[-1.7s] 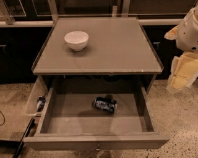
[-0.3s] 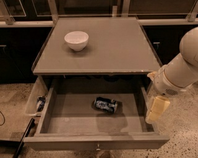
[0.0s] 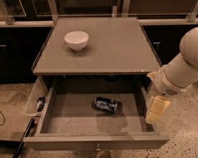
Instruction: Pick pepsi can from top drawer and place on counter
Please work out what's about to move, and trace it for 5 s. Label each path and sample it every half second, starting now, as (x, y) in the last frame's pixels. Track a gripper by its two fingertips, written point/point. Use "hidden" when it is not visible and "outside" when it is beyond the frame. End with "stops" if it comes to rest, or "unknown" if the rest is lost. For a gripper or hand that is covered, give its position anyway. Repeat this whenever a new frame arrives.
robot gripper: (148, 122)/(148, 75) (139, 127)/(140, 83) (133, 129)/(135, 87) (129, 130)/(132, 88) (123, 129)/(127, 88) (117, 127)/(122, 87) (112, 124)/(116, 87) (108, 122)/(112, 86) (106, 120)/(112, 86) (104, 120)/(113, 88) (103, 116)/(110, 92)

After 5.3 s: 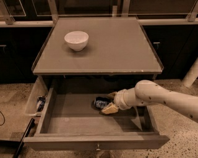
blue pepsi can: (105, 104) (106, 104) (108, 105) (113, 105) (119, 102) (125, 86) (130, 69) (128, 67) (125, 57) (122, 49) (121, 45)
robot gripper: (102, 112)/(107, 96) (103, 111)/(108, 96) (105, 112)/(110, 98) (111, 112)/(115, 97) (117, 110)/(120, 94) (122, 94)/(125, 77) (127, 78)/(131, 61) (125, 75)/(129, 58) (122, 65)/(126, 48) (120, 55)/(124, 40) (118, 50)/(123, 37)

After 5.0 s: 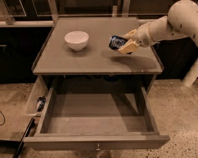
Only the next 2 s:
blue pepsi can: (121, 45) (119, 45) (118, 46) stops

